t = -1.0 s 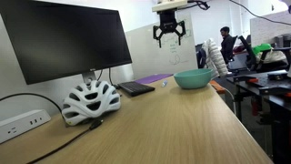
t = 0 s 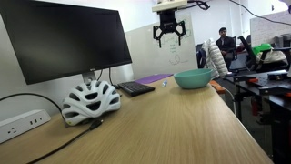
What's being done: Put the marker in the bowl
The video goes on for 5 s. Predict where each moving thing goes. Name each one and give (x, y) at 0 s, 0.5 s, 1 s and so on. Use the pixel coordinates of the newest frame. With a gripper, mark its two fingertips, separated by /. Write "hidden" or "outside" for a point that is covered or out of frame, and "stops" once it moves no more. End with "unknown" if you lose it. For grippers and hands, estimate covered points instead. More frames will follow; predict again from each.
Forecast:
white and blue marker: (165, 83) (165, 83) (165, 83) (165, 83) (164, 83) (164, 82) (166, 73) (168, 64) (180, 63) (188, 74) hidden
gripper: (178, 45)/(161, 48) (175, 55)/(160, 58) (168, 74)/(154, 77) (166, 79)/(154, 82) (169, 81)/(158, 84) (165, 85)/(161, 85) (162, 79)/(159, 80) (168, 67)/(165, 68) (183, 63)/(180, 65) (190, 65)/(183, 67) (191, 49)/(173, 56)

